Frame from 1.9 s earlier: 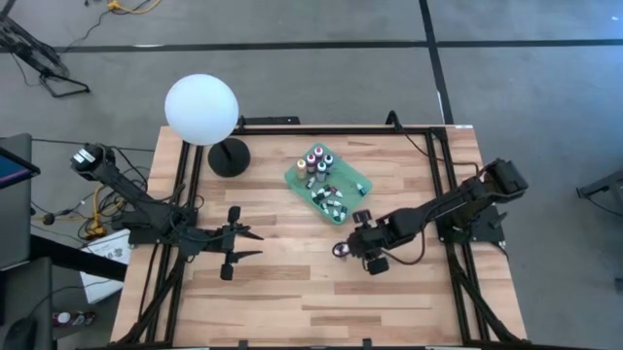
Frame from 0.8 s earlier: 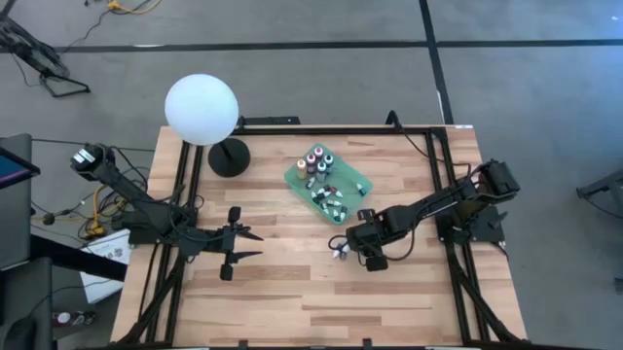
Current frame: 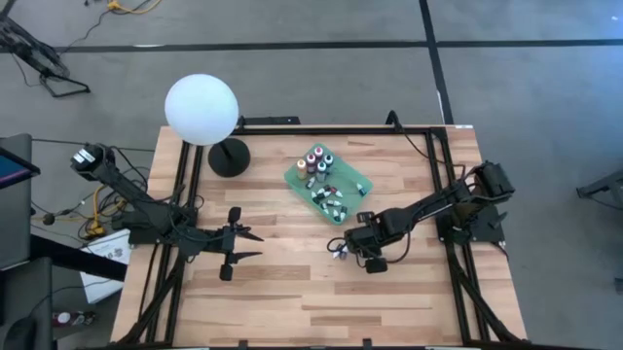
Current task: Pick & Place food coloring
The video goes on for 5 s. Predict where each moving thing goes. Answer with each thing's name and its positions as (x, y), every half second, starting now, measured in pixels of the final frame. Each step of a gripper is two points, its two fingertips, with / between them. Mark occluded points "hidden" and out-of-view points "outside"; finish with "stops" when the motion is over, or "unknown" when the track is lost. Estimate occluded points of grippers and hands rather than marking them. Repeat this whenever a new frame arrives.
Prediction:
small food coloring bottle: (346, 247) (346, 247) (340, 227) (334, 207) (329, 197) (324, 187) hidden hidden hidden (334, 184) (335, 184)
robot's left gripper: (264, 241)/(263, 253) (264, 241)/(263, 253) (264, 241)/(263, 252) (263, 216)/(266, 227) (255, 222)/(257, 234) stops
robot's right gripper: (364, 250)/(362, 244) (363, 250)/(363, 245) (353, 242)/(352, 237) (338, 214)/(338, 209) (330, 201)/(331, 196) (330, 191)/(331, 187) (330, 195)/(331, 190) (331, 193)/(332, 188) (331, 201)/(334, 189) (334, 206)/(335, 194) (350, 216)/(350, 204)

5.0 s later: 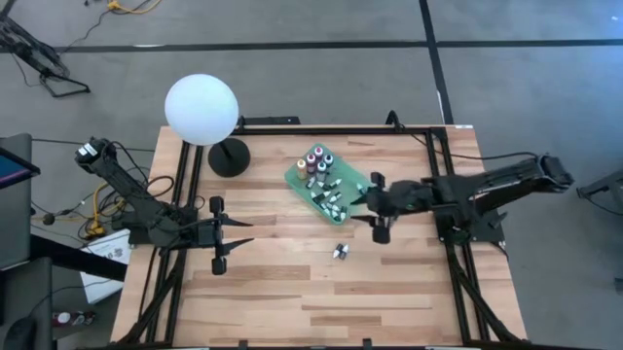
robot's left gripper: (254, 226)/(254, 238) (254, 226)/(254, 238) (254, 226)/(254, 238) (253, 238)/(251, 251) (254, 240)/(252, 252) (263, 257)/(261, 269) (269, 255)/(267, 266) stops
robot's right gripper: (350, 216)/(350, 204) (349, 238)/(347, 222) (341, 230)/(341, 215) (352, 261)/(347, 247) (353, 262)/(349, 248) (342, 276)/(338, 266) (344, 264)/(342, 256) (344, 261)/(341, 249) stops

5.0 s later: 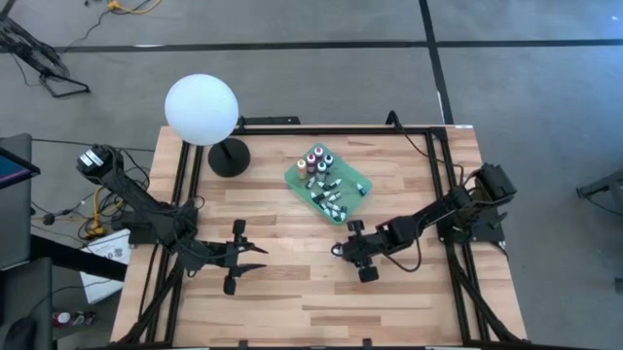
small food coloring bottle: hidden hidden hidden (340, 244) (347, 233) (354, 217) (344, 206) (333, 190) (329, 184) (329, 181) (331, 178)
robot's right gripper: (347, 258)/(345, 251) (345, 263)/(343, 257) (338, 269)/(336, 264) (340, 259)/(338, 253) (349, 239)/(347, 233) (356, 221)/(356, 215) (347, 210)/(347, 205) (339, 195)/(340, 189) (331, 186)/(333, 181) (339, 183)/(341, 179) (335, 190)/(339, 182)

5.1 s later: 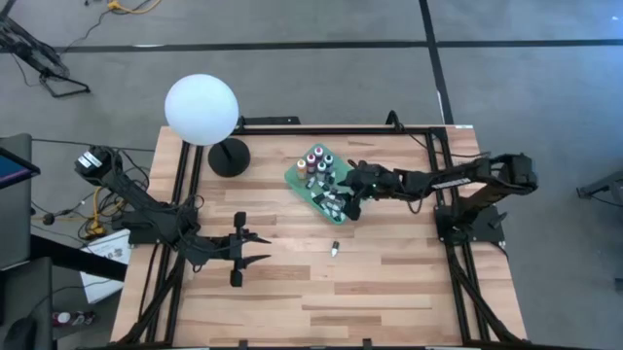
robot's left gripper: (272, 244)/(271, 255) (275, 242)/(274, 253) (280, 242)/(278, 254) (305, 256)/(303, 267) (334, 254)/(332, 265) (343, 252)/(340, 263) (342, 243)/(340, 255) (340, 242)/(337, 256) stops
robot's right gripper: (334, 193)/(337, 185) (338, 222)/(337, 210) (353, 244)/(350, 231) (360, 252)/(358, 239) (368, 263)/(366, 250) stops

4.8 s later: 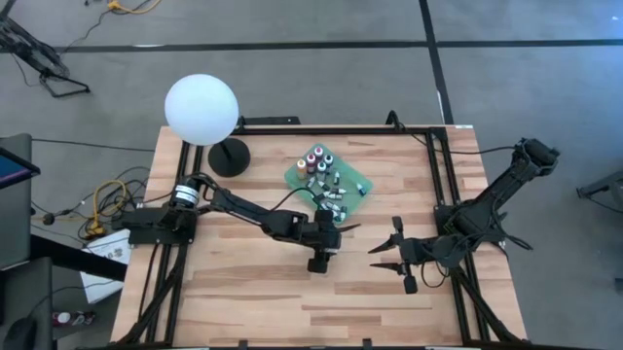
robot's left gripper: (337, 239)/(335, 253) (337, 239)/(336, 253) (337, 238)/(336, 252) (340, 243)/(338, 257) (338, 243)/(336, 257) (336, 245)/(334, 259) (334, 250)/(333, 260) (329, 256)/(328, 264) (326, 261)/(326, 268) stops

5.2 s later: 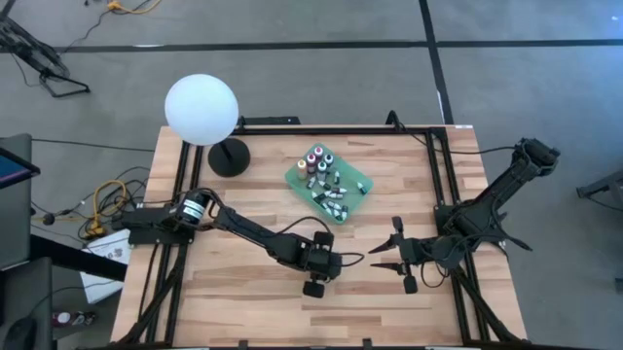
robot's left gripper: (331, 265)/(330, 270) (329, 265)/(328, 270) (329, 248)/(329, 253) (328, 214)/(328, 219) (332, 199)/(333, 204) (333, 196)/(333, 201) (333, 194)/(334, 201) (334, 197)/(335, 204) (340, 205)/(340, 213) (324, 201)/(324, 210) (288, 199)/(288, 208)
robot's right gripper: (370, 265)/(369, 254) (371, 264)/(369, 254) (371, 264)/(369, 254) (371, 264)/(369, 254) (371, 264)/(369, 254) (371, 264)/(369, 254) (371, 264)/(369, 254) (371, 264)/(369, 253) (370, 251)/(370, 240) (373, 223)/(374, 213) (371, 204)/(371, 194)

